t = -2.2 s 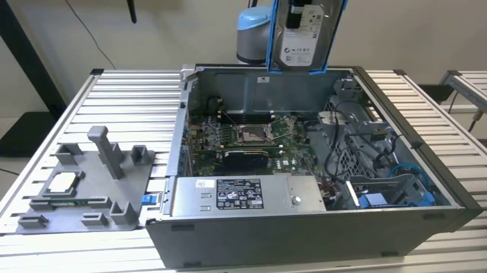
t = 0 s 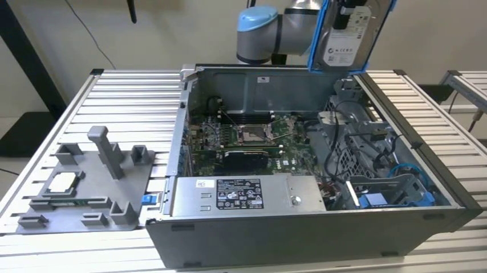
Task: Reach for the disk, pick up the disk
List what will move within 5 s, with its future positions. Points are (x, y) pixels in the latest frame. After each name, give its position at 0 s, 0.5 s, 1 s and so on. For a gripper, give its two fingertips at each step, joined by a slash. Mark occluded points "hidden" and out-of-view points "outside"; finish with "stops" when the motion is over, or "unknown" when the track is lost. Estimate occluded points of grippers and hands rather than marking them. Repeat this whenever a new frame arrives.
hard disk in blue caddy: (351, 30) (358, 30) (366, 30) (369, 30) (369, 30) (369, 30) (370, 30) (372, 31) (375, 32) (379, 34) (383, 37)
gripper: (343, 23)/(343, 23) (353, 23)/(353, 23) (358, 23)/(358, 23) (360, 23)/(360, 23) (361, 23)/(361, 23) (361, 23)/(361, 23) (362, 23)/(362, 23) (364, 24)/(364, 24) (367, 26)/(367, 26) (369, 28)/(369, 28) (372, 31)/(372, 31)

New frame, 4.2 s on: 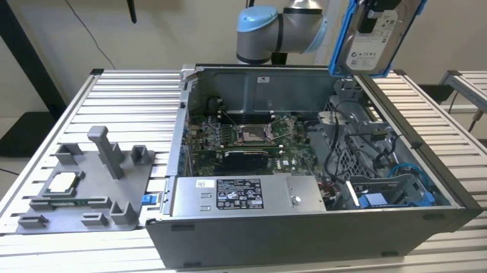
hard disk in blue caddy: (377, 33) (381, 36) (385, 39) (389, 42) (395, 46) (400, 50) (407, 55) (414, 61) (420, 66) (424, 71) (428, 74)
gripper: (368, 27)/(368, 27) (370, 29)/(370, 29) (374, 32)/(374, 32) (378, 36)/(378, 36) (382, 40)/(382, 40) (387, 44)/(387, 44) (393, 49)/(393, 49) (400, 55)/(400, 55) (406, 60)/(406, 60) (412, 65)/(412, 65) (416, 69)/(416, 69)

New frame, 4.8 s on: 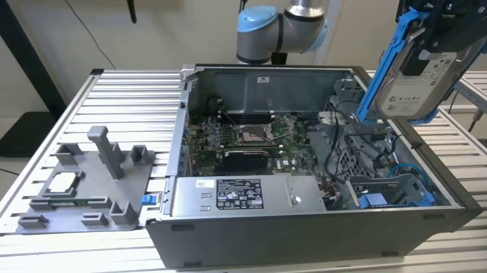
hard disk in blue caddy: (427, 74) (428, 75) (430, 76) (431, 77) (431, 77) (435, 86) (439, 97) (442, 108) (443, 115) (443, 121) (443, 128)
gripper: (414, 67)/(414, 67) (417, 70)/(417, 70) (418, 70)/(418, 70) (418, 70)/(418, 70) (418, 71)/(418, 71) (423, 80)/(423, 80) (428, 91)/(428, 91) (432, 103)/(432, 103) (434, 112)/(434, 112) (434, 118)/(434, 118) (434, 123)/(434, 123)

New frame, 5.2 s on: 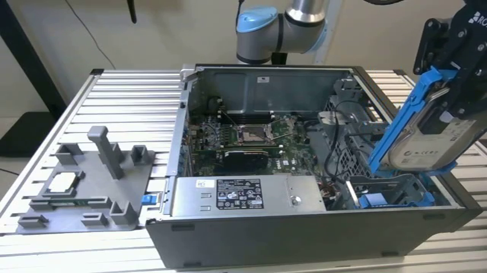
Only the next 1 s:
hard disk in blue caddy: (444, 130) (439, 134) (434, 138)
gripper: (432, 125)/(432, 125) (426, 129)/(426, 129) (424, 133)/(424, 133)

